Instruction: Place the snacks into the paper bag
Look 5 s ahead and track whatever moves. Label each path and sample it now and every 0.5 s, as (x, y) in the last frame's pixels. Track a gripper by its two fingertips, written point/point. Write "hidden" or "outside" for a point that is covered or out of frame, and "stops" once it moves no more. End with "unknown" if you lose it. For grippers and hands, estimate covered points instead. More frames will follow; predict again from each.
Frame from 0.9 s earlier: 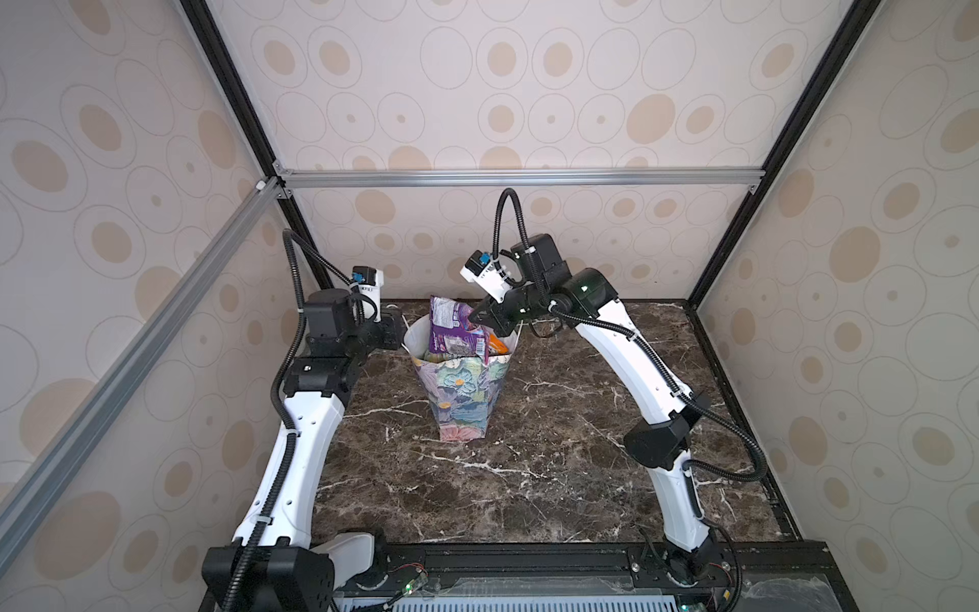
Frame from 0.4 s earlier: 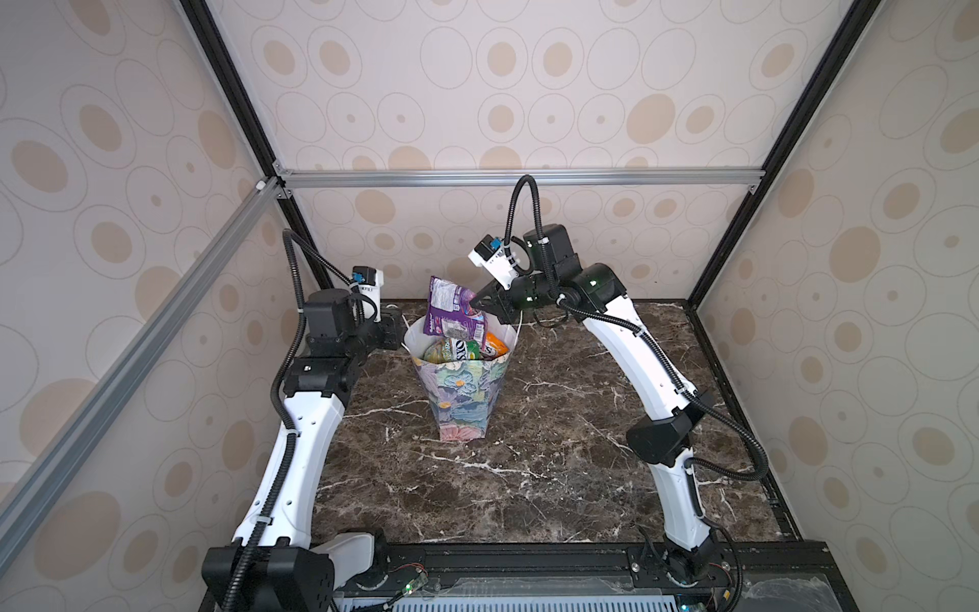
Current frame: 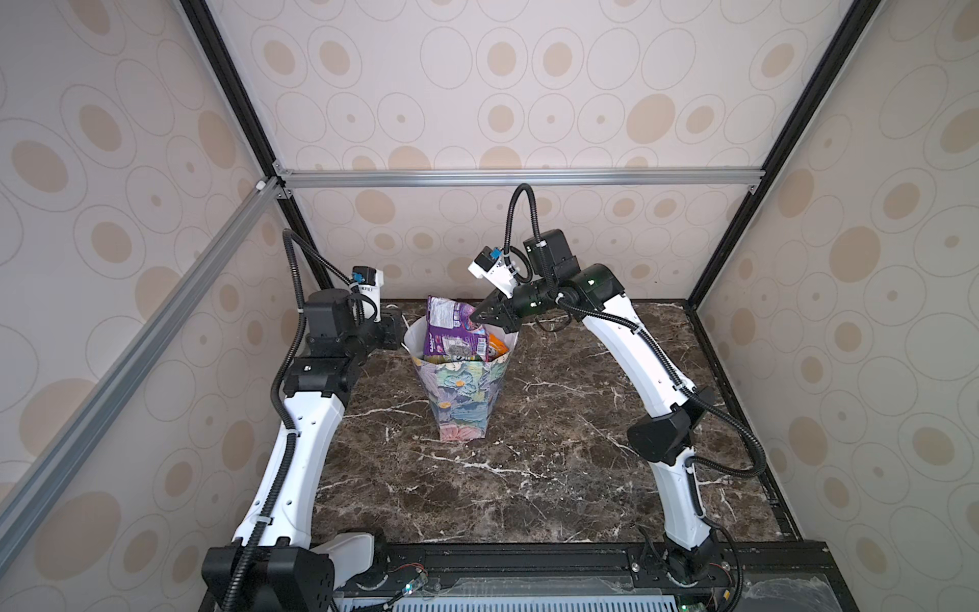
purple snack packet: (454, 329) (455, 340) (454, 346) (455, 346) (456, 346) (456, 346) (456, 346) (456, 346) (466, 341) (498, 341) (524, 351)
floral paper bag: (460, 373) (460, 373) (460, 373) (460, 373) (460, 373) (460, 373) (460, 373) (460, 373) (470, 368) (501, 366) (526, 376)
orange snack packet: (491, 343) (491, 343) (491, 343) (490, 342) (488, 338) (487, 337) (487, 337) (486, 337) (494, 332) (526, 332) (555, 344)
left gripper: (405, 332)/(404, 327) (405, 332)/(404, 327) (405, 332)/(404, 327) (405, 332)/(404, 327) (405, 332)/(404, 327) (405, 332)/(404, 327) (405, 332)/(404, 327) (406, 332)/(404, 327) (422, 323)/(420, 319) (457, 315)/(456, 310) (461, 325)/(458, 317)
right gripper: (471, 320)/(474, 315) (467, 323)/(471, 318) (461, 339)/(468, 333) (469, 343)/(477, 337) (476, 343)/(483, 337) (494, 340)/(499, 331) (511, 336)/(514, 325) (518, 329)/(519, 319) (517, 316)/(519, 311) (546, 315)/(548, 311) (595, 331)/(597, 323)

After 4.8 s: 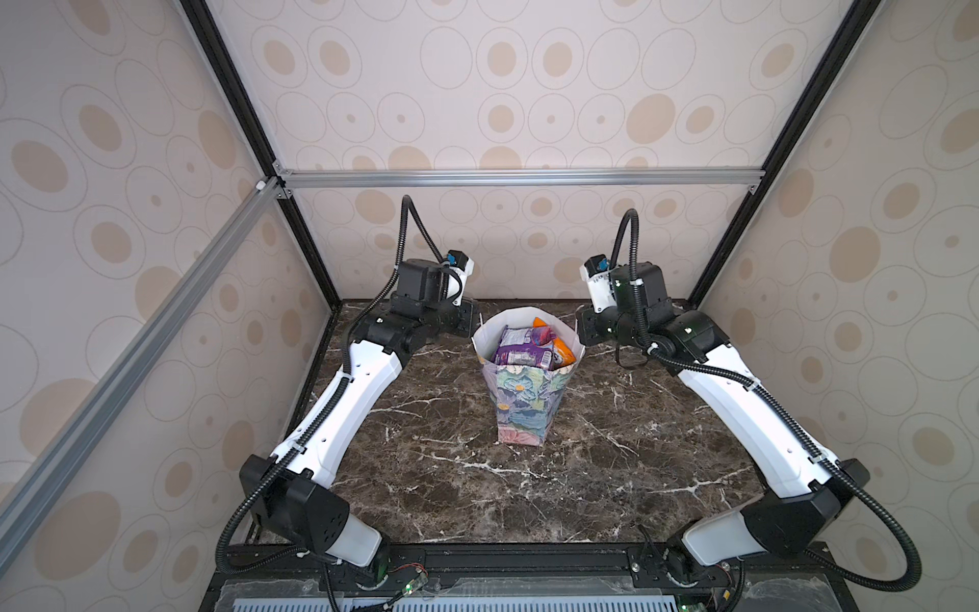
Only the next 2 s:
left gripper: (477, 321)/(476, 317) (437, 330)/(431, 319) (397, 339)/(387, 321) (391, 387)/(381, 369) (406, 410)/(399, 393)
right gripper: (578, 327)/(580, 323) (620, 337)/(624, 324) (662, 347)/(668, 325) (651, 393)/(656, 373) (623, 413)/(627, 397)

